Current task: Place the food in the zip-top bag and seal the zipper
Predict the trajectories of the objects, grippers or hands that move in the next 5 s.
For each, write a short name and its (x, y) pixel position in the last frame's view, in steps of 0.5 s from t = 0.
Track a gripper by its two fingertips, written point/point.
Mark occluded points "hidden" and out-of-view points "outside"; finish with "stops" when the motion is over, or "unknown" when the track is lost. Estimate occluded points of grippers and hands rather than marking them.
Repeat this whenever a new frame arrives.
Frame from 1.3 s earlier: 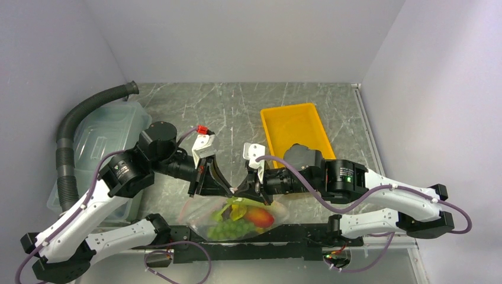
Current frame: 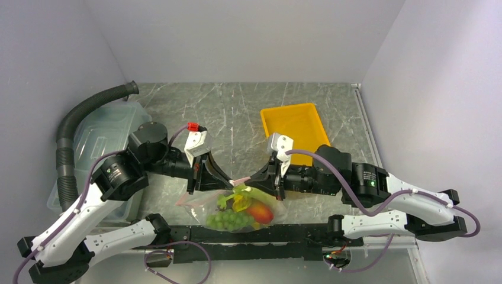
clear zip-top bag of food: (234, 208) (243, 200) (252, 192) (263, 181) (264, 178) (261, 181) (259, 185) (256, 188) (251, 194) (245, 199) (242, 204)
robot's left gripper: (232, 185)/(232, 186) (223, 187)/(223, 187) (218, 186)/(218, 186) (212, 183)/(212, 183) (209, 181)/(209, 181) (205, 176)/(209, 183) (198, 158)/(213, 176) (211, 150)/(224, 172) (223, 154)/(229, 182) (237, 173)/(234, 201) (238, 182)/(235, 202)
robot's right gripper: (246, 179)/(246, 179) (262, 167)/(262, 167) (272, 157)/(272, 157) (291, 143)/(291, 143) (295, 143)/(295, 143) (297, 141)/(297, 141) (295, 139)/(295, 139) (269, 156)/(269, 156) (257, 170)/(257, 170) (247, 181)/(247, 181) (247, 179)/(247, 179)

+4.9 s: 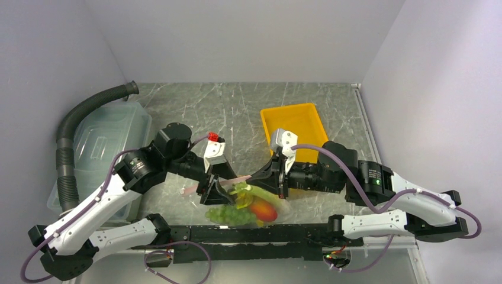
clear zip-top bag of food: (241, 204) (246, 203) (240, 190) (230, 162) (224, 137) (215, 124) (217, 136) (231, 150) stops
robot's left gripper: (238, 182)/(235, 203) (239, 189)/(239, 189) (235, 176)/(235, 176) (226, 151)/(226, 151) (224, 117)/(224, 117) (223, 114)/(223, 114) (232, 140)/(232, 140) (229, 160)/(235, 165) (222, 164)/(240, 178) (205, 154)/(228, 162) (174, 144)/(197, 141)
robot's right gripper: (247, 179)/(247, 179) (249, 178)/(249, 178) (260, 165)/(266, 154) (280, 153)/(292, 140) (274, 158)/(286, 145) (282, 161)/(293, 147) (285, 164)/(296, 150) (280, 165)/(295, 153) (270, 168)/(291, 156) (273, 153)/(297, 146) (301, 138)/(323, 141)

